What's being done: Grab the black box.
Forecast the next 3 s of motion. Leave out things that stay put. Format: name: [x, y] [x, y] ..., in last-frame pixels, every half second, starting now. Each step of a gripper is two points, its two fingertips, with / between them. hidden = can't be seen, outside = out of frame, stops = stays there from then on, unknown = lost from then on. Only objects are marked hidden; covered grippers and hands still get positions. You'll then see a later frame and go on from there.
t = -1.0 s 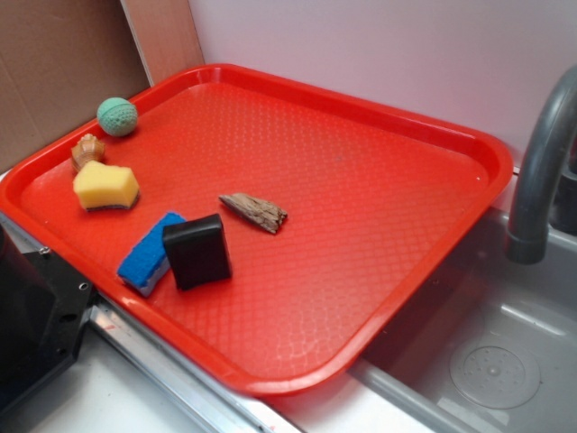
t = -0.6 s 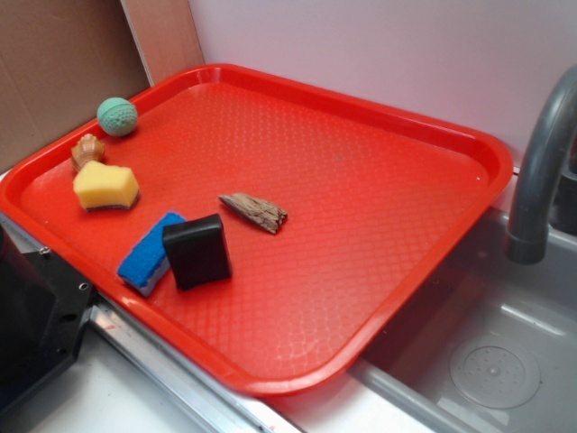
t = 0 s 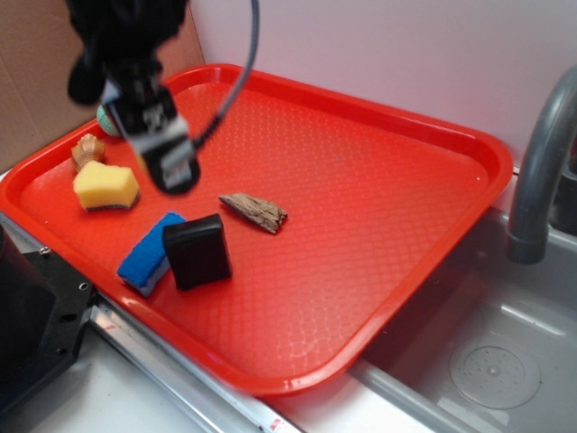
black box: [197, 252] [196, 252] [196, 254] [195, 257] [195, 259] [105, 122] [42, 9]
blue sponge: [153, 253] [153, 253] [149, 249] [146, 246] [142, 243] stops
robot's right gripper: [155, 132]/[187, 167] [161, 200]/[190, 246] [173, 190]/[197, 228] [209, 248]/[225, 286] [214, 265]/[232, 297] [121, 148]/[145, 161] outside

